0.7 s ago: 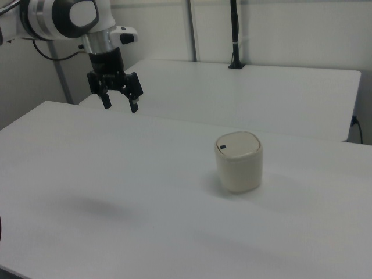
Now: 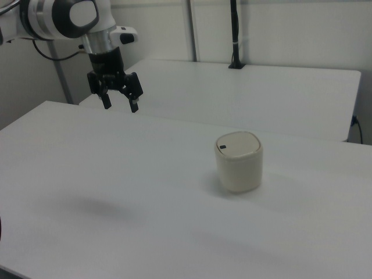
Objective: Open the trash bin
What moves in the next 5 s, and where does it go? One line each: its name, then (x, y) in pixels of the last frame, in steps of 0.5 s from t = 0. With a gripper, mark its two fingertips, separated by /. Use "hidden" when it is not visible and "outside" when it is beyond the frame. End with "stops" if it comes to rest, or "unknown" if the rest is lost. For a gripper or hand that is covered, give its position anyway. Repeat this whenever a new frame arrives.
cream trash bin lid: (239, 144) (239, 144) (239, 144) (239, 144) (239, 144) (239, 142) (240, 140) (242, 137) (251, 128) stops
gripper: (135, 112)/(110, 109) (130, 115)/(117, 113) (128, 116)/(128, 116) (180, 123)/(179, 123) (218, 129)/(218, 129) (229, 144)/(229, 144) (229, 149)/(229, 149) (211, 133)/(211, 133) (147, 117)/(146, 117) (125, 118)/(122, 117) (134, 118)/(113, 116)

